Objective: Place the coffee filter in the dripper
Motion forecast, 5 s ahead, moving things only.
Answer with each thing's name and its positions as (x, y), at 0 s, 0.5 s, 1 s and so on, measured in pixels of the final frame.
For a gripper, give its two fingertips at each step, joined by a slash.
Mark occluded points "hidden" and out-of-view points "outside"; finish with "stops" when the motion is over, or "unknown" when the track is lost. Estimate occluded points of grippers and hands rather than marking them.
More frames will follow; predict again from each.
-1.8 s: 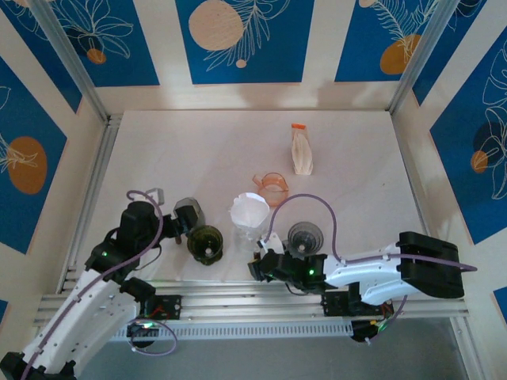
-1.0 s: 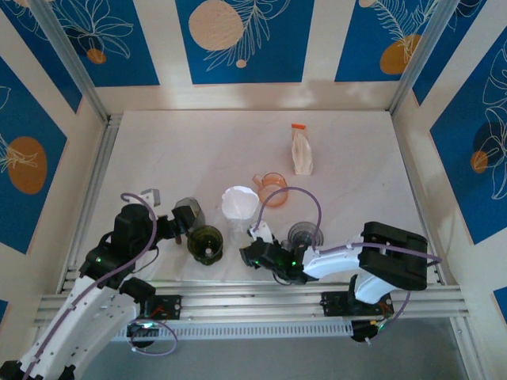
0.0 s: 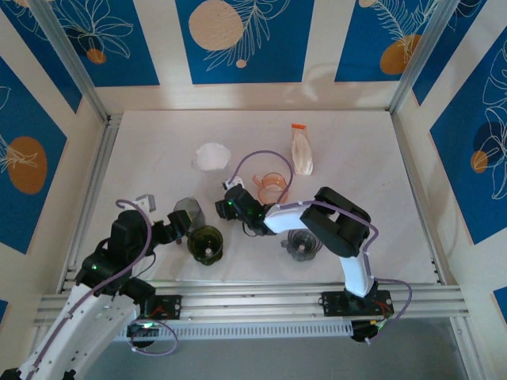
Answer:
clear glass server with filter-lined dripper: (214, 169) (206, 160) stops
grey glass server with wooden handle: (189, 217) (189, 217) (189, 217) (189, 217) (190, 216) (204, 217) (218, 218) (232, 220) (245, 225) stops
dark green dripper: (205, 244) (205, 244) (205, 244) (205, 244) (205, 244) (234, 238) (263, 233) (285, 227) (281, 221) (270, 217) (257, 214)
robot's left gripper: (162, 222)/(186, 214) (159, 221)/(183, 212) (160, 221)/(183, 213) (170, 216)/(192, 208) (173, 210)/(196, 203) (175, 211)/(198, 205) (187, 211)/(207, 207) (225, 222)/(243, 222) (224, 216)/(247, 215) (188, 204)/(214, 205) (179, 212)/(206, 212)
robot's right gripper: (221, 202)/(235, 197) (212, 193)/(227, 188) (218, 207)/(235, 202) (226, 224)/(243, 217) (218, 238)/(233, 232) (220, 236)/(220, 236) (258, 227)/(259, 226) (306, 222)/(307, 221) (304, 214)/(304, 214) (266, 204)/(267, 204) (260, 204)/(261, 204)

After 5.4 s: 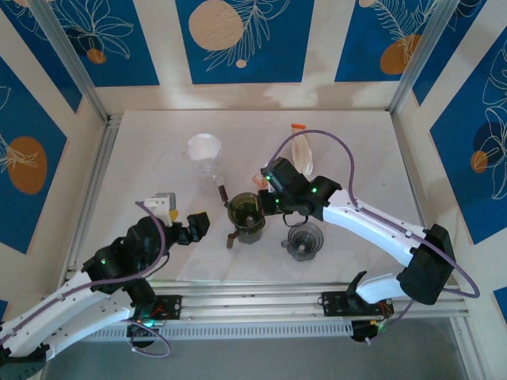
white paper coffee filter: (300, 154) (300, 154) (300, 154) (300, 154) (300, 154) (300, 154) (300, 154) (299, 154) (298, 154) (297, 155) (279, 193)
robot's right gripper: (261, 203)/(262, 203) (251, 203)/(267, 202) (287, 172)/(303, 174) (295, 155)/(300, 155) (295, 139)/(299, 138) (296, 139)/(300, 139) (296, 140)/(300, 139) (298, 140)/(298, 140) (301, 136)/(301, 136) (304, 137)/(304, 137) (284, 180)/(284, 179)

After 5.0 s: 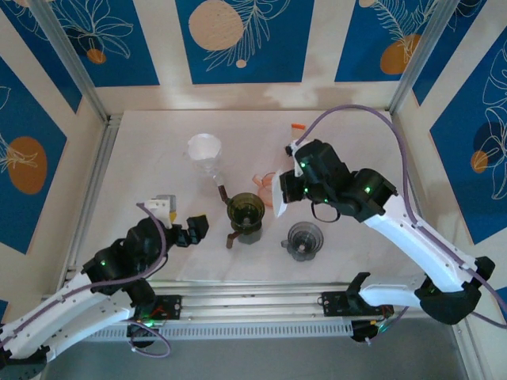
white paper coffee filter: (279, 193) (265, 207) (256, 213) (251, 210) (243, 207) (239, 206) (241, 206) stops
robot's left gripper: (177, 213)/(204, 215) (179, 215)/(205, 218) (190, 214)/(215, 218) (213, 203)/(233, 204) (221, 204)/(235, 205) (220, 205)/(234, 205) (218, 204)/(232, 204) (219, 206)/(231, 206) (220, 206)/(231, 206) (219, 211)/(230, 210) (219, 212)/(230, 211)
robot's right gripper: (284, 179)/(285, 178) (265, 201)/(266, 201) (256, 193)/(257, 193) (256, 194)/(257, 194) (247, 192)/(261, 188) (243, 196)/(253, 193) (252, 194)/(253, 194) (253, 199)/(256, 197) (250, 200)/(260, 194) (251, 202)/(257, 198) (247, 199)/(265, 190)

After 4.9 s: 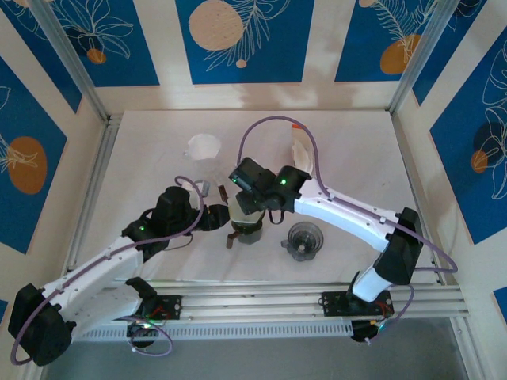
robot's left gripper: (219, 212)/(230, 211) (219, 212)/(230, 211) (219, 212)/(231, 211) (215, 208)/(232, 207) (216, 210)/(231, 208) (217, 210)/(230, 209) (215, 208)/(234, 205) (198, 202)/(217, 200) (187, 222)/(208, 219) (180, 227)/(201, 223) (177, 226)/(198, 221)
robot's right gripper: (247, 200)/(263, 192) (247, 206)/(265, 196) (246, 212)/(263, 203) (246, 213)/(263, 204) (246, 213)/(263, 204) (248, 205)/(266, 196) (273, 193)/(292, 188) (281, 201)/(286, 201) (270, 208)/(273, 208) (272, 215)/(273, 215) (266, 220)/(267, 220)

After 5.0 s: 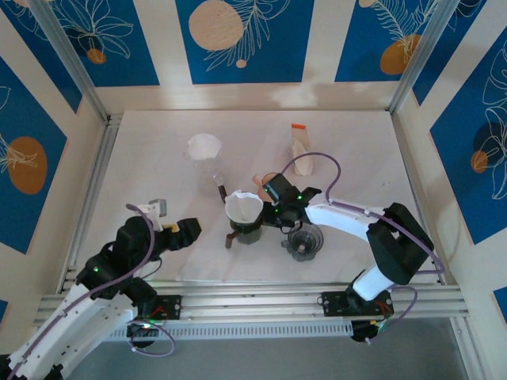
grey glass server with wooden handle: (246, 226) (233, 226) (217, 224) (205, 222) (205, 222) (205, 222) (201, 214) (198, 204) stops
dark green dripper: (244, 213) (229, 212) (212, 210) (199, 208) (199, 208) (199, 208) (195, 200) (191, 189) stops
white paper coffee filter: (243, 207) (228, 206) (210, 204) (196, 202) (196, 202) (196, 202) (193, 194) (189, 184) stops
robot's left gripper: (177, 226)/(198, 221) (169, 225)/(191, 221) (159, 218)/(183, 214) (158, 220)/(182, 216) (162, 235)/(178, 229) (171, 244)/(178, 240) (173, 245)/(180, 241) (169, 244)/(180, 237) (168, 228)/(189, 219) (181, 218)/(200, 214) (183, 217)/(201, 214)
robot's right gripper: (266, 220)/(267, 220) (253, 225)/(254, 225) (233, 221)/(233, 221) (230, 216)/(230, 217) (226, 244)/(240, 242) (205, 245)/(219, 235) (204, 232)/(218, 224) (203, 216)/(218, 211) (222, 213)/(240, 209) (280, 185)/(293, 186) (281, 180)/(289, 180)

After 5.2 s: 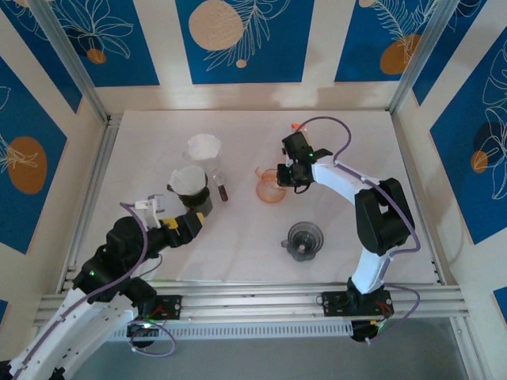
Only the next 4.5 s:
orange glass pitcher: (271, 185) (258, 203) (258, 228) stops
smoky grey dripper: (304, 241) (304, 241) (304, 241) (304, 241) (304, 241) (304, 241) (307, 233) (297, 225) (271, 216) (262, 215)
robot's right gripper: (281, 181)/(285, 181) (270, 195)/(271, 195) (271, 220)/(273, 219) (268, 218)/(281, 213) (310, 227)/(327, 229) (316, 243)/(329, 247) (319, 237)/(320, 238) (322, 212)/(323, 213) (284, 211)/(285, 211) (278, 211)/(279, 211)

